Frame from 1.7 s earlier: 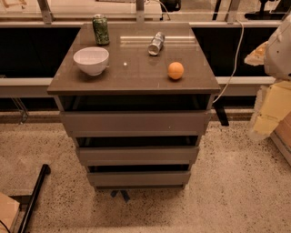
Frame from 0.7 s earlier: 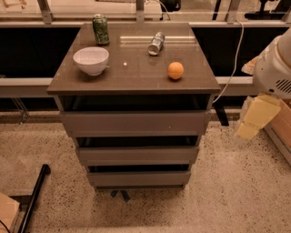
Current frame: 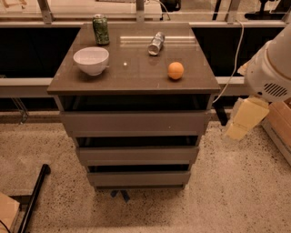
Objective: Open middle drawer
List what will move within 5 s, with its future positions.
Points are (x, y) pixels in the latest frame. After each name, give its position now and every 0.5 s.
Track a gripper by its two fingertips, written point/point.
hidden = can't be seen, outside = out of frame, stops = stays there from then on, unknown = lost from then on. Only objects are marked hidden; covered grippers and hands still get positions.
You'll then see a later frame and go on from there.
robot gripper: (228, 141)/(239, 71) (207, 143)/(221, 79) (185, 145)/(204, 87) (182, 146)/(203, 88) (172, 153)/(194, 98) (160, 160)/(184, 110) (156, 164)/(181, 116) (148, 165)/(173, 120) (143, 168)/(168, 126) (142, 171)/(167, 133) (142, 172)/(168, 139)

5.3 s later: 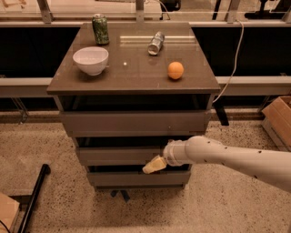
robot gripper: (145, 171)/(170, 141) (150, 162)/(174, 137) (148, 162)/(170, 139) (146, 160)/(164, 142) (151, 154)/(158, 148) (150, 157)/(158, 148) (148, 157)/(158, 147) (143, 163)/(165, 144) (146, 165)/(161, 151) (149, 165)/(157, 156) (148, 166)/(159, 156)

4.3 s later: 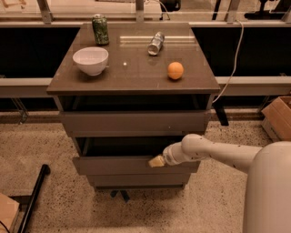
robot gripper: (150, 164)/(157, 157) (148, 165)/(158, 156) (147, 167)/(160, 155) (146, 168)/(160, 155) (147, 171)/(159, 157) (148, 174)/(158, 158) (153, 170)/(155, 164) (154, 170)/(155, 164) (154, 170)/(155, 164) (151, 174)/(153, 167) (146, 185)/(155, 169)

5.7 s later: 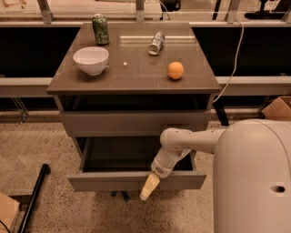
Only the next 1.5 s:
gray drawer: (137, 166) (137, 169) (137, 174) (136, 178)
robot gripper: (143, 198)/(159, 172) (147, 203)/(162, 177) (151, 212)/(166, 186) (153, 221)/(170, 192)

